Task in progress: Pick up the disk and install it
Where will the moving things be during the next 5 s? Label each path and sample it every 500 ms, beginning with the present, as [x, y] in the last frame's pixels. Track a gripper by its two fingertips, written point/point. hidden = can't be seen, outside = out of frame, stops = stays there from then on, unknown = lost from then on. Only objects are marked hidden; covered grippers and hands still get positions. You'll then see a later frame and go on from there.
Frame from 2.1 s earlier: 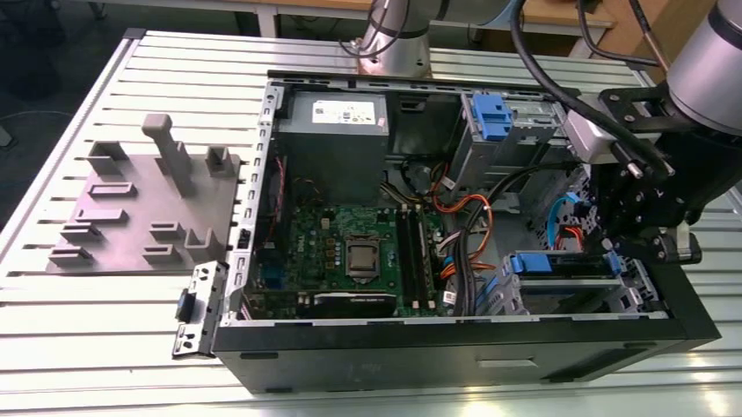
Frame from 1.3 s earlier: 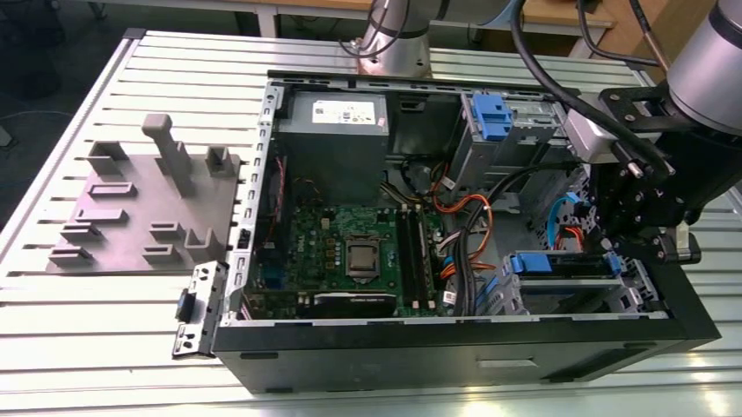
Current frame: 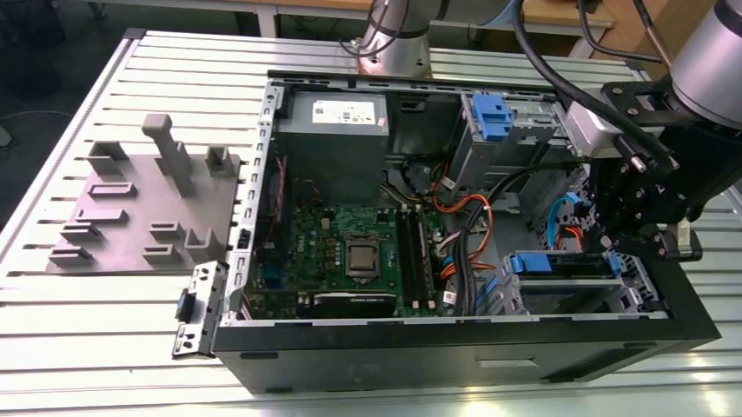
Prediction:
gripper: [593, 247]/[594, 248] [594, 244]/[594, 245] [591, 243]/[591, 243] [591, 243]/[591, 243] [591, 242]/[591, 242] [592, 235]/[592, 236] [594, 224]/[594, 224] [595, 212]/[595, 213] [592, 204]/[592, 205] stops

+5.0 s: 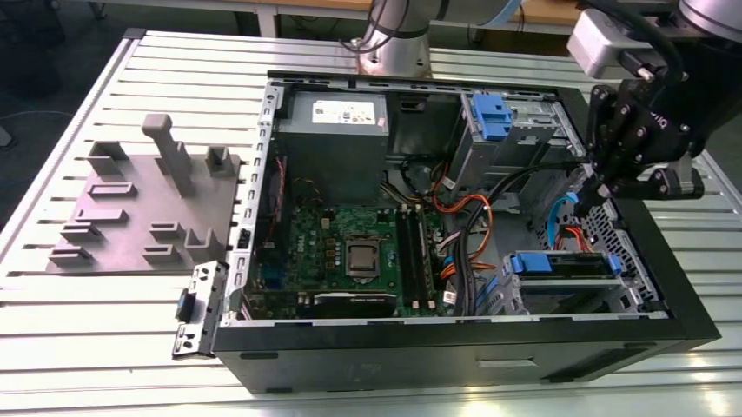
gripper: [589, 201]/[589, 202] [587, 199]/[590, 205] [583, 196]/[592, 210] [577, 196]/[587, 213] [577, 204]/[585, 217] [580, 212]/[583, 217] [578, 216]/[581, 221] [574, 220]/[577, 225] [576, 234]/[578, 239] stops

